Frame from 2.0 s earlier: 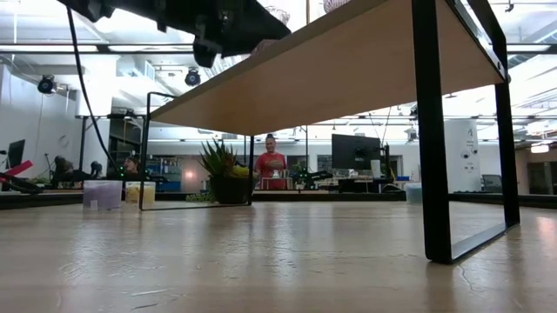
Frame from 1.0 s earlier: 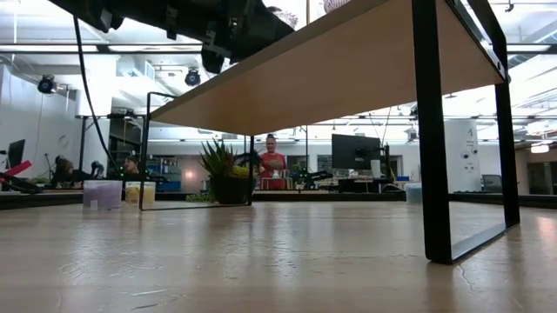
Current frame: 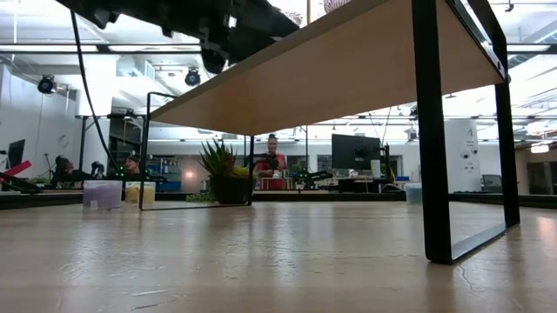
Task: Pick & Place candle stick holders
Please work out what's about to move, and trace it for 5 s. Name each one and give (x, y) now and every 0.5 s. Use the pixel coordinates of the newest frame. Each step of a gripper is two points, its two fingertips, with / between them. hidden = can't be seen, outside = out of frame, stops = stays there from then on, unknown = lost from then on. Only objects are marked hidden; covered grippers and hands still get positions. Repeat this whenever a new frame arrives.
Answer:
robot's left gripper: (284, 48)/(294, 31) (234, 51)/(236, 38) (115, 58)/(90, 37) outside outside outside outside outside outside outside outside

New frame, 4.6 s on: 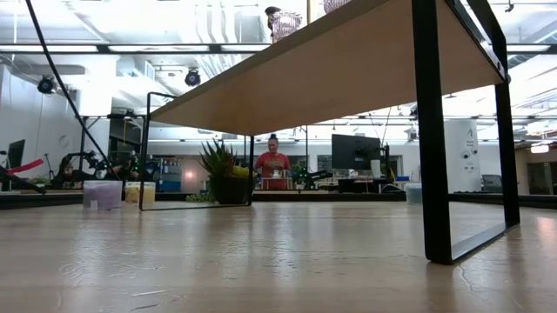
pink ribbed glass candlestick holder: hidden hidden hidden hidden hidden (221, 191) (374, 196) (396, 192) (361, 191) (321, 191) (279, 190)
robot's left gripper: outside outside outside outside outside outside (17, 103)/(13, 99) (69, 87)/(68, 82) (94, 71)/(94, 67) (97, 71)/(97, 67) (100, 83)/(99, 80)

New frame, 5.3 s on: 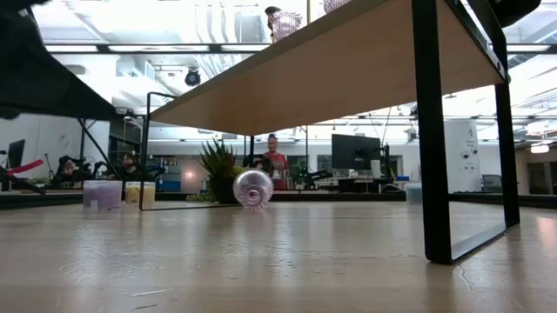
pink ribbed glass candlestick holder: (253, 190) (229, 190) (237, 190) (266, 190) (292, 190) (313, 190) (315, 190) (301, 190) (278, 189) (254, 189) (244, 189)
robot's left gripper: (110, 114)/(110, 112) (159, 158)/(175, 155) (190, 174)/(212, 182) (211, 182)/(237, 195) (210, 176)/(235, 189) (200, 156)/(225, 163) (199, 150)/(224, 156) (198, 146)/(223, 152) (196, 146)/(221, 152) (194, 150)/(218, 157) (190, 160)/(213, 165)
robot's right gripper: outside outside outside outside outside outside (435, 75)/(435, 75) (416, 108)/(416, 108) (382, 137)/(382, 137) (356, 161)/(357, 163) (349, 155)/(350, 163)

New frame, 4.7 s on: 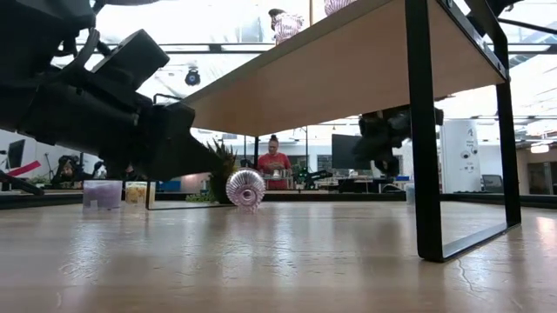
pink ribbed glass candlestick holder: (245, 189) (244, 189) (259, 189) (282, 190) (297, 190) (294, 190) (291, 190) (277, 189) (259, 189) stops
robot's left gripper: (192, 156)/(216, 163) (189, 162)/(213, 166) (194, 167)/(220, 170) (197, 193)/(224, 195) (198, 194)/(224, 198) (192, 200)/(216, 206) (192, 200)/(217, 205) (192, 200)/(217, 205) (192, 200)/(216, 205) (191, 200)/(216, 205) (195, 191)/(221, 194)
robot's right gripper: (351, 156)/(352, 162) (350, 157)/(351, 165) (351, 160)/(352, 165) (351, 160)/(351, 165) (340, 165)/(339, 168) (334, 186)/(333, 189) (324, 182)/(320, 188) (310, 182)/(306, 187) (299, 179)/(295, 182) stops

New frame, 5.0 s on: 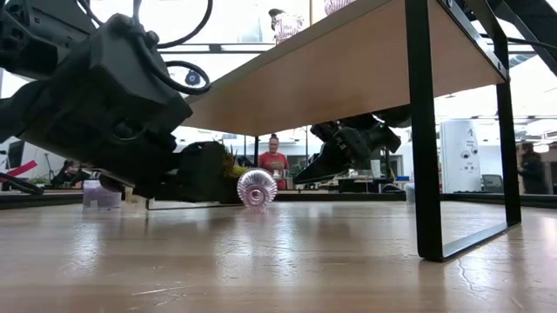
pink ribbed glass candlestick holder: (257, 189) (274, 189) (273, 189) (270, 189) (267, 189) (264, 189) (270, 189) (279, 189) (294, 188) (321, 174) (366, 140)
robot's left gripper: (195, 191)/(221, 194) (199, 190)/(226, 191) (200, 193)/(226, 195) (200, 193)/(226, 195) (199, 187)/(226, 188) (205, 189)/(231, 187) (206, 193)/(231, 191) (206, 193)/(230, 191) (205, 199)/(230, 199) stops
robot's right gripper: (296, 181)/(293, 184) (296, 182)/(292, 184) (296, 179)/(292, 183) (293, 183)/(290, 186) (292, 183)/(290, 186) (293, 183)/(290, 186) (292, 184)/(289, 187) (292, 182)/(288, 185) (299, 193)/(299, 193) (340, 180)/(340, 180) (382, 143)/(382, 143)

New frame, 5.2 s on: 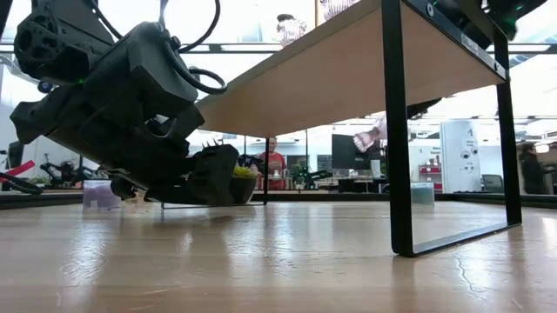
pink ribbed glass candlestick holder: (385, 127) (420, 89) (443, 78) (489, 28) (478, 16) (453, 9) (441, 0) hidden hidden hidden hidden
robot's left gripper: (204, 199)/(228, 200) (204, 204)/(228, 205) (204, 204)/(228, 205) (204, 204)/(227, 206) (204, 204)/(227, 206) (204, 203)/(227, 205) (204, 204)/(227, 205) (204, 204)/(227, 205) (204, 204)/(227, 205) (203, 185)/(223, 186) (161, 71)/(158, 38)
robot's right gripper: (395, 125)/(395, 125) (425, 89)/(425, 89) (469, 67)/(469, 67) (496, 14)/(495, 14) outside outside outside outside outside outside outside

